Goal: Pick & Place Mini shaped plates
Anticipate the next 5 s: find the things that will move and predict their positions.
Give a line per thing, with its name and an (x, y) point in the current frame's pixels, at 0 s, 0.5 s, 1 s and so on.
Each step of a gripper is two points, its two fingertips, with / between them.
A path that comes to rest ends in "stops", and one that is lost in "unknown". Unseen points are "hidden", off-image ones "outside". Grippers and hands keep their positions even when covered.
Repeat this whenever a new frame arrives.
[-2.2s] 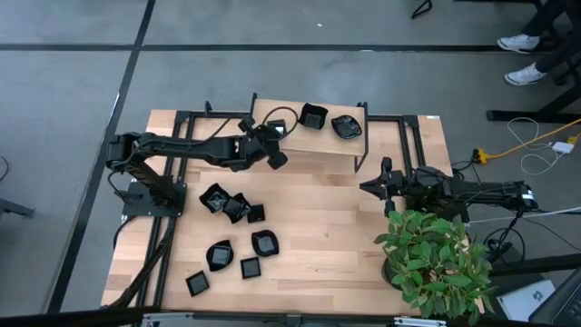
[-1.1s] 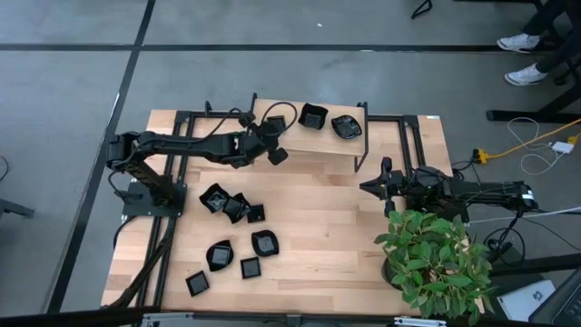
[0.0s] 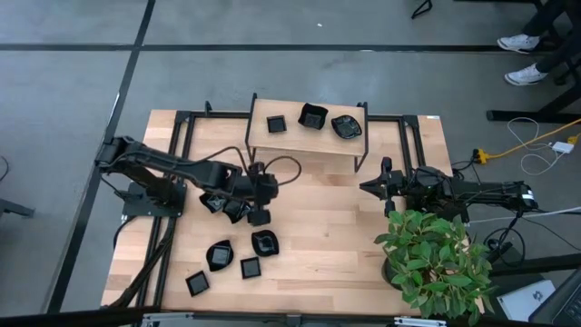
small black square plate: (255, 213) (255, 213) (255, 213) (255, 213) (255, 213) (255, 213) (255, 213) (255, 213) (251, 211) (241, 200) (239, 190)
small black square plate: hidden (256, 213) (256, 213) (256, 213) (256, 213) (256, 213) (256, 213) (256, 213) (262, 212) (272, 211) (272, 211)
robot's left gripper: (277, 197)/(277, 197) (255, 217)/(255, 217) (242, 226)/(242, 226) (235, 217)/(235, 217) (227, 219)/(227, 219) (226, 207)/(228, 208) (224, 202)/(229, 206) (222, 203)/(229, 208) (225, 205)/(226, 205) (228, 200)/(228, 200) (230, 190)/(231, 190)

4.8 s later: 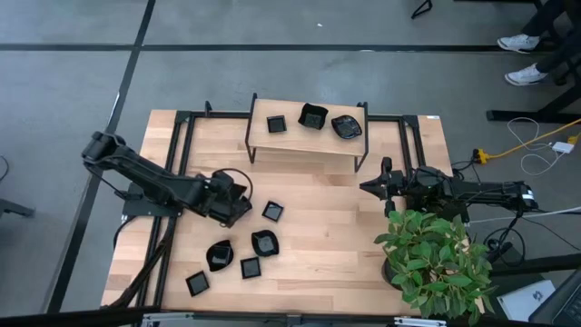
small black square plate: (237, 192) (241, 186) (246, 181) (254, 173) (264, 153) (275, 131) (280, 122) stops
robot's left gripper: (230, 193)/(230, 193) (231, 188)/(231, 188) (235, 181)/(235, 182) (245, 174)/(245, 174) (256, 154)/(256, 154) (265, 130)/(265, 130) (273, 122)/(273, 122) (272, 123)/(272, 123) (267, 122)/(268, 123) stops

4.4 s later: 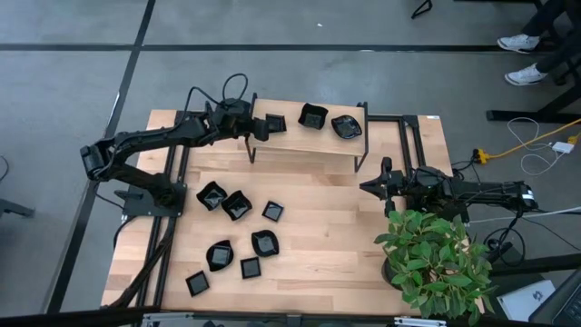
robot's left gripper: (266, 122)/(269, 123) (267, 121)/(271, 123) (274, 129)/(276, 136) (275, 129)/(275, 135) (270, 127)/(271, 133) (270, 126)/(270, 132) (272, 128)/(272, 132) (271, 124)/(271, 124) stops

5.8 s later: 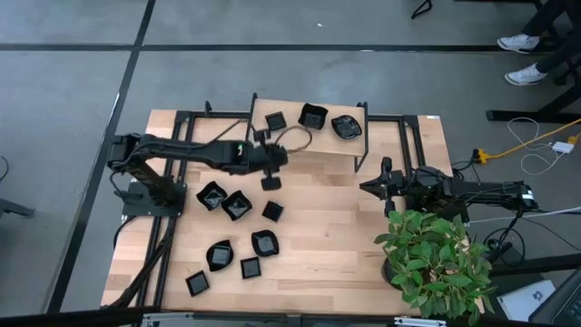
black flared mini bowl: (212, 195) (212, 195) (212, 195) (212, 195) (212, 195) (212, 195) (212, 195) (212, 193) (214, 186) (217, 173) (219, 162)
robot's left gripper: (281, 154)/(283, 160) (274, 178)/(275, 184) (253, 191)/(255, 196) (233, 195)/(235, 200) (212, 209)/(215, 213) (214, 211)/(217, 215) (210, 207)/(213, 210) (214, 206)/(214, 206) (221, 200)/(221, 200) (224, 188)/(224, 188) (225, 178)/(225, 178)

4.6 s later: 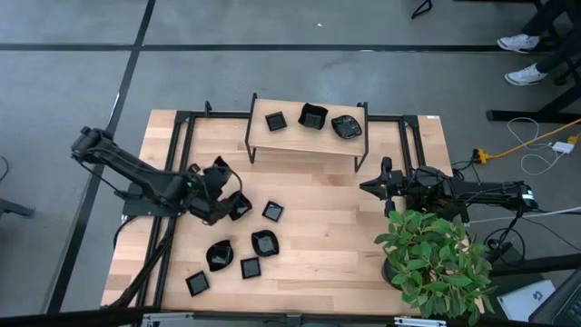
black flared mini bowl: (218, 170) (220, 160) (244, 149) (269, 132) (289, 118) (310, 110) (310, 112) (311, 113) stops
robot's left gripper: (224, 186)/(224, 186) (225, 176)/(225, 176) (246, 167)/(246, 167) (266, 148)/(266, 148) (287, 131)/(287, 131) (304, 121)/(304, 121) (304, 119)/(304, 119) (304, 117)/(304, 119) (302, 113)/(303, 118) (293, 131)/(293, 136) (288, 149)/(289, 155)

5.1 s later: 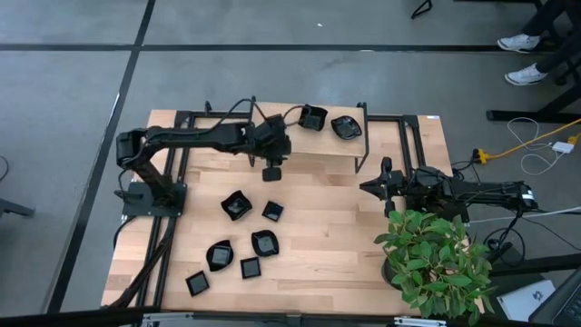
small black square plate: (272, 211) (272, 211) (272, 211) (272, 211) (272, 211) (272, 210) (273, 206) (274, 196) (276, 187) (279, 178) (283, 157)
robot's left gripper: (288, 154)/(288, 159) (287, 184)/(286, 190) (282, 215)/(281, 221) (280, 220)/(279, 225) (273, 217)/(272, 223) (272, 215)/(271, 220) (271, 214)/(271, 214) (274, 204)/(274, 204) (272, 194)/(272, 194) (277, 187)/(277, 187) (284, 174)/(284, 174)

